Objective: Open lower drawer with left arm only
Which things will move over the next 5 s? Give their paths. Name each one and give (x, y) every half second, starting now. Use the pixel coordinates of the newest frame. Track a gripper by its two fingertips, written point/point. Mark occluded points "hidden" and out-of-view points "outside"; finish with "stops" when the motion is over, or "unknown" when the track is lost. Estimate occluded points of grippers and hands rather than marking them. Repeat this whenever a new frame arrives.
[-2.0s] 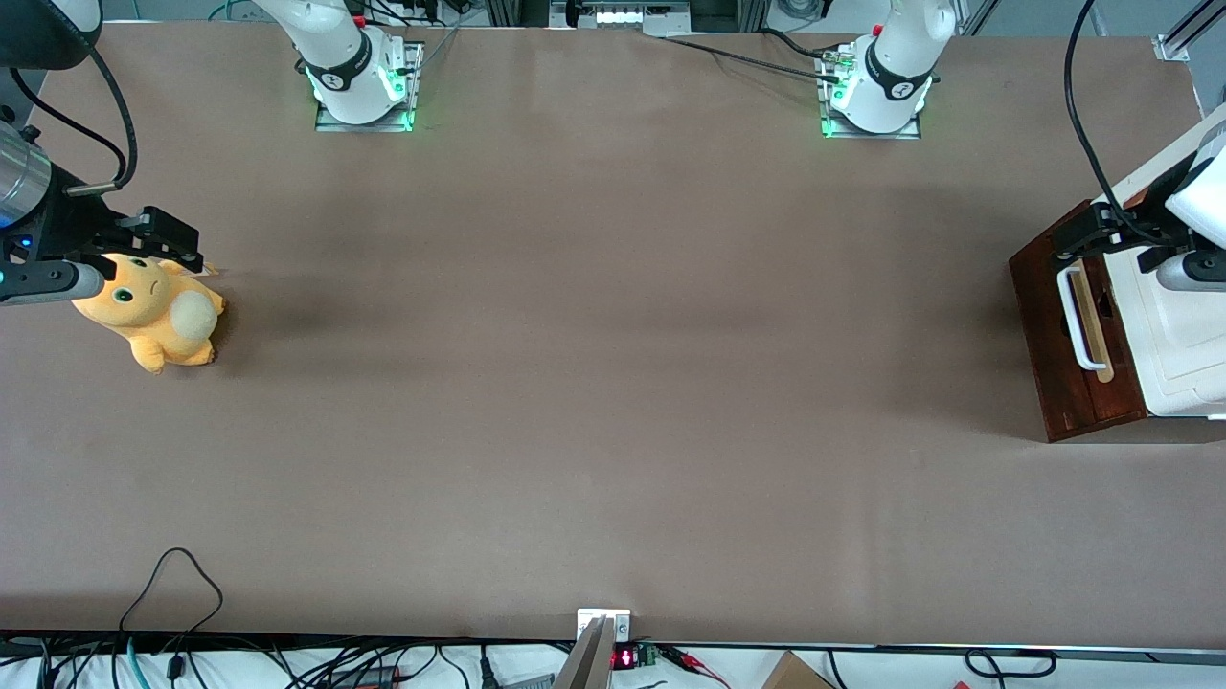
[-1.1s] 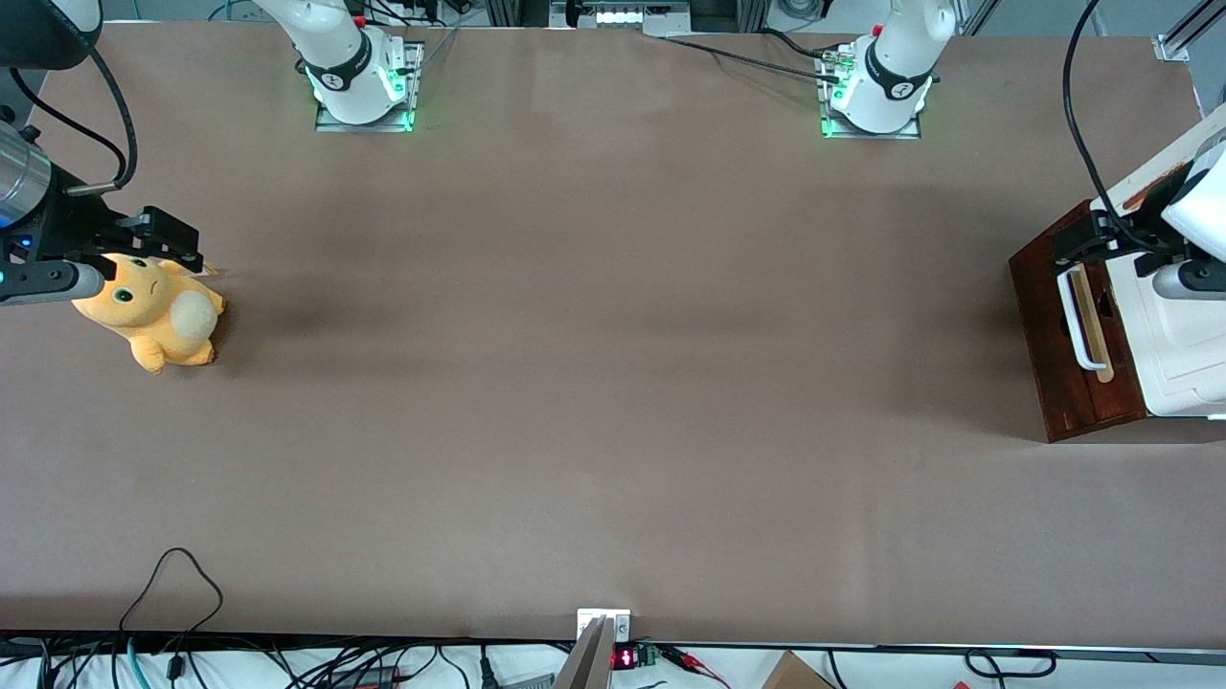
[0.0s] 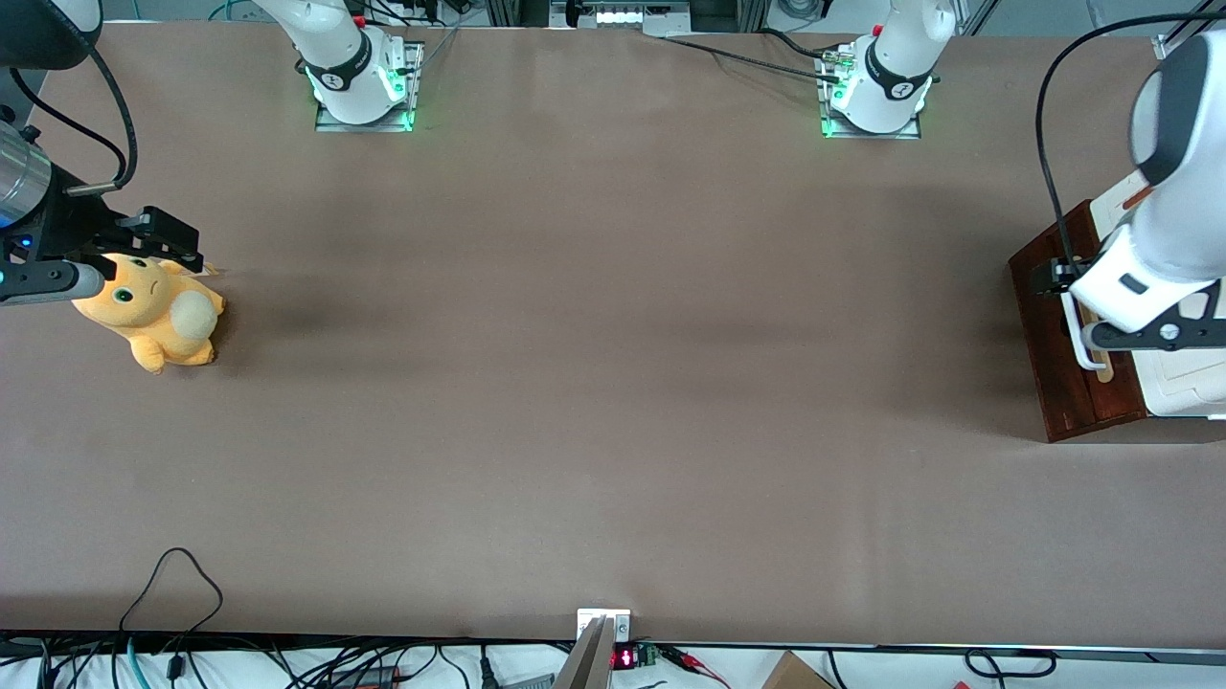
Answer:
gripper: (1050, 290)/(1137, 285) (1053, 291)/(1138, 287) (1000, 307)/(1063, 306) (1002, 309)/(1056, 304) (1001, 302)/(1049, 298) (1018, 305)/(1063, 300) (1024, 308)/(1066, 299) (1026, 308)/(1066, 301) (1036, 309)/(1077, 302) (1044, 313)/(1087, 305) (1055, 313)/(1097, 306)

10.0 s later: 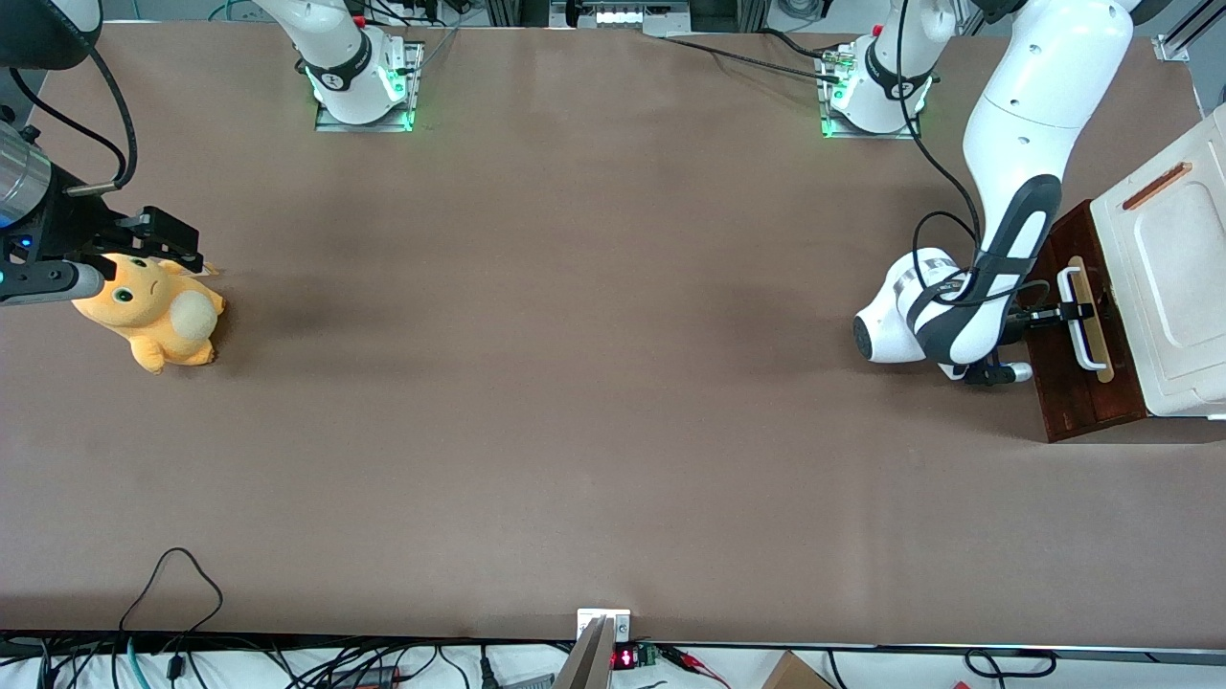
dark wooden drawer with handle: (1126, 316) (1126, 316) (1120, 318) (1111, 318) (1101, 316) (1090, 316) stops
gripper: (1082, 311)/(1094, 309) (1082, 311)/(1093, 309) (1077, 312)/(1088, 310) (1068, 312)/(1078, 309) (1057, 311)/(1067, 309) (1045, 310)/(1054, 307) (1026, 300)/(1035, 297) (1005, 293)/(1013, 290) (999, 295)/(1018, 288) (990, 314)/(1039, 302) (1022, 310)/(1093, 302)

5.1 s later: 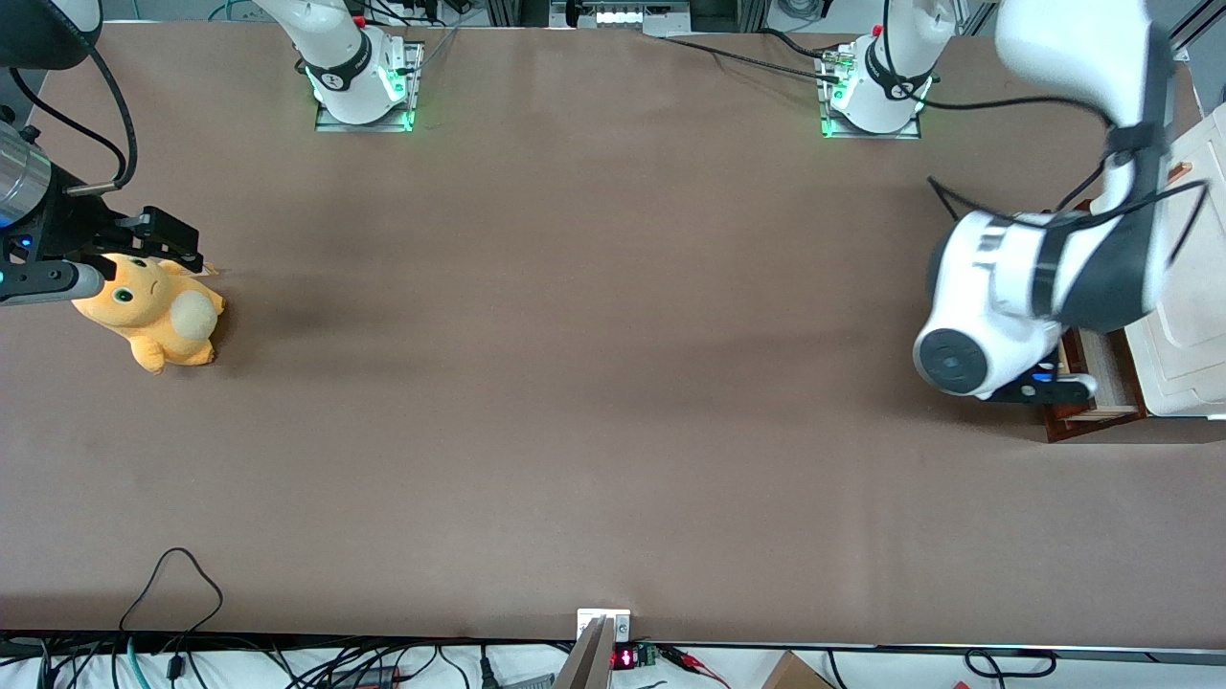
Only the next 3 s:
gripper: (1027, 305)/(1103, 298) (1052, 284)/(1136, 271) (1086, 268)/(1168, 255) (1060, 284)/(1142, 279) (1045, 297)/(1125, 294) (1037, 268)/(1117, 267) (1049, 259)/(1131, 259)

